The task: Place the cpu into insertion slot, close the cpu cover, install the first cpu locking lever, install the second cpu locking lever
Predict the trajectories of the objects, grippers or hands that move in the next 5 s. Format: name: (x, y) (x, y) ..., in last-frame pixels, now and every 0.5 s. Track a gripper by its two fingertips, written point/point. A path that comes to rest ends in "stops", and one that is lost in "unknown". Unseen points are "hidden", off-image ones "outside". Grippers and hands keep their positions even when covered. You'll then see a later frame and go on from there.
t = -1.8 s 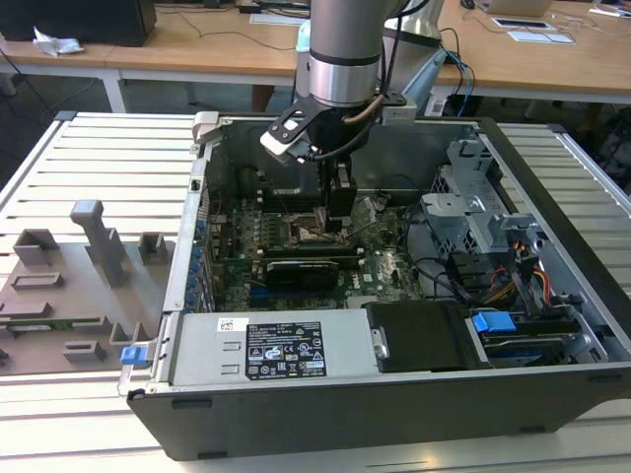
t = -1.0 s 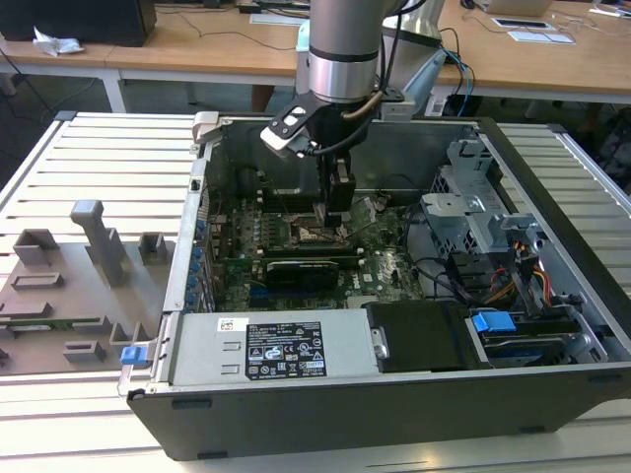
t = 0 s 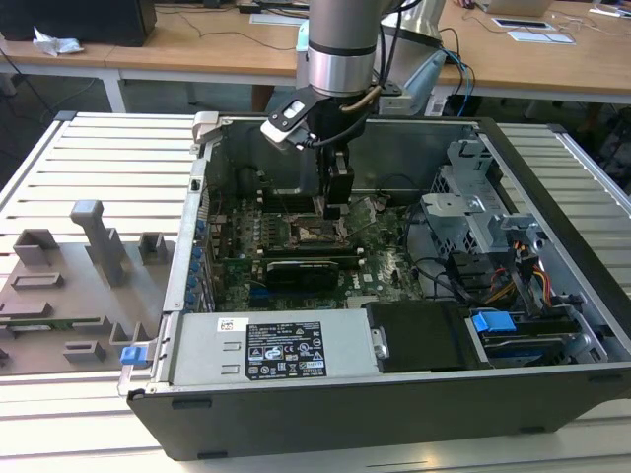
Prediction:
square silver CPU chip: (329, 207) (329, 204) (329, 201) (328, 199) (328, 203) (324, 208) (320, 213) (315, 218) (314, 221) stops
gripper: (331, 219)/(327, 200) (331, 216)/(326, 198) (330, 211)/(325, 193) (330, 209)/(325, 191) (331, 215)/(326, 197) (328, 218)/(324, 200) (322, 224)/(319, 205) (316, 229)/(314, 210) (315, 234)/(313, 215) stops

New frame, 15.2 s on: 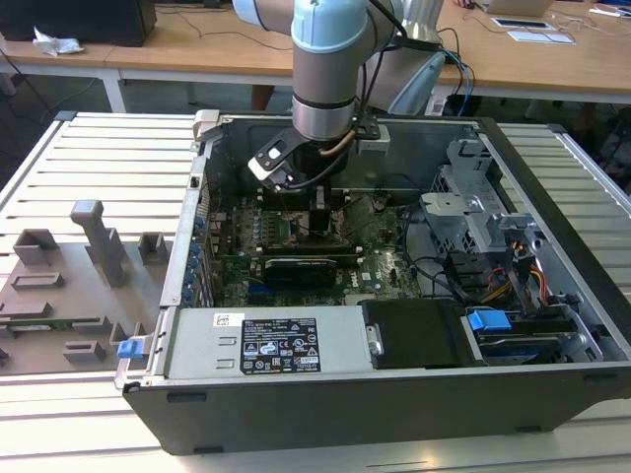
gripper: (317, 239)/(316, 219) (317, 239)/(316, 219) (317, 239)/(316, 219) (317, 240)/(316, 218) (318, 236)/(317, 213) (318, 225)/(317, 216) (318, 217)/(318, 217) (318, 213)/(318, 212) (319, 208)/(319, 207) (319, 201)/(319, 201) (320, 197)/(320, 196)

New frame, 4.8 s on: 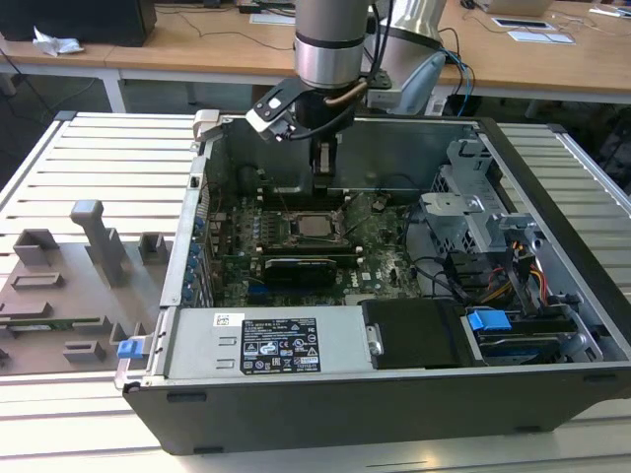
gripper: (320, 199)/(320, 198) (320, 193)/(320, 193) (321, 188)/(321, 187) (321, 182)/(321, 182) (321, 181)/(321, 180) (321, 180)/(321, 180) (321, 180)/(321, 180) (329, 180)/(329, 180) (338, 180)/(338, 180) (349, 180)/(349, 180) (354, 180)/(354, 180)

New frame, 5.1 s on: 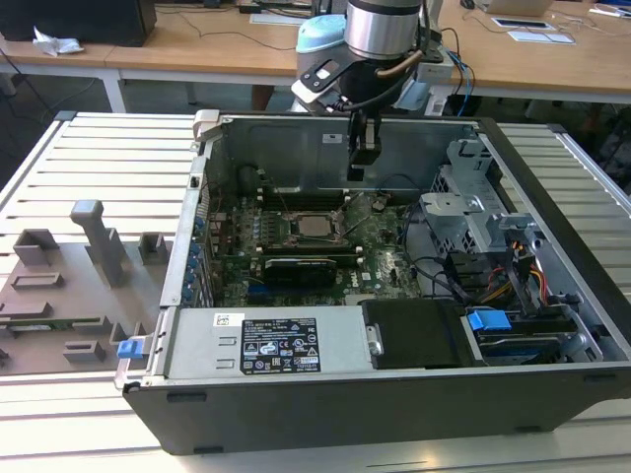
gripper: (355, 180)/(355, 180) (360, 180)/(360, 180) (367, 180)/(367, 180) (372, 180)/(372, 180) (375, 180)/(375, 180) (377, 180)/(377, 180) (380, 180)/(380, 180) (382, 180)/(381, 180) stops

